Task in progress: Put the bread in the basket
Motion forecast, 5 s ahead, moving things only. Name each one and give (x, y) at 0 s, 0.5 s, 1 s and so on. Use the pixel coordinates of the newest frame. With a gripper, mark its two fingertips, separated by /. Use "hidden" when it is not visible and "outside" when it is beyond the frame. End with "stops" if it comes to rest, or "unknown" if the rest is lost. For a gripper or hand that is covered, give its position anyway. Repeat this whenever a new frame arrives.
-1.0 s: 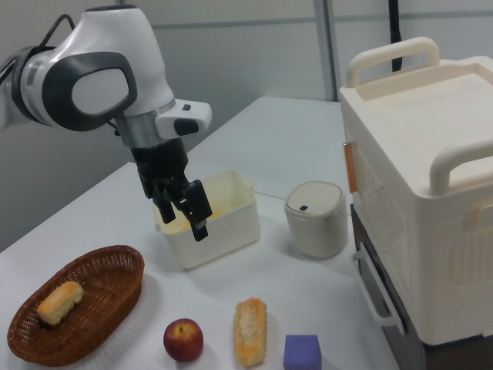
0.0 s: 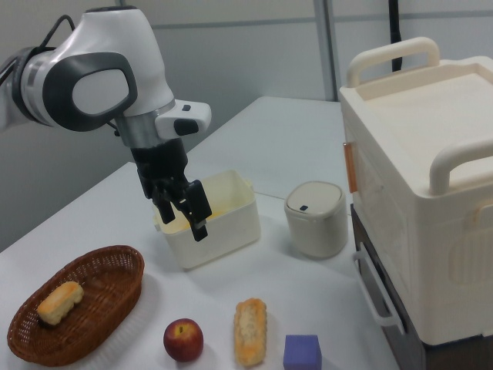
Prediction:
long golden bread: (250, 332) (250, 332) (250, 332) (250, 332) (250, 332) (250, 332) (250, 332) (235, 320) (216, 309) (171, 310) (126, 311)
gripper: (202, 237)/(172, 222) (203, 239)/(173, 224) (210, 245)/(177, 231) (218, 272)/(180, 260) (253, 312)/(213, 305) (270, 336)/(231, 330) (271, 340)/(233, 335) (259, 337)/(241, 334) (217, 306)/(198, 304) (131, 278)/(113, 278) (91, 272)/(62, 272)

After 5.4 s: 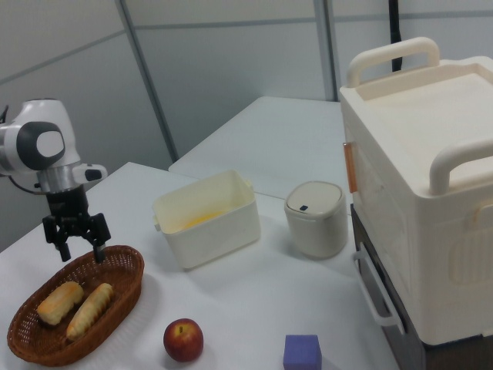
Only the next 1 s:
gripper: (101, 261)/(70, 260) (159, 258)/(130, 252) (199, 246)/(172, 235)

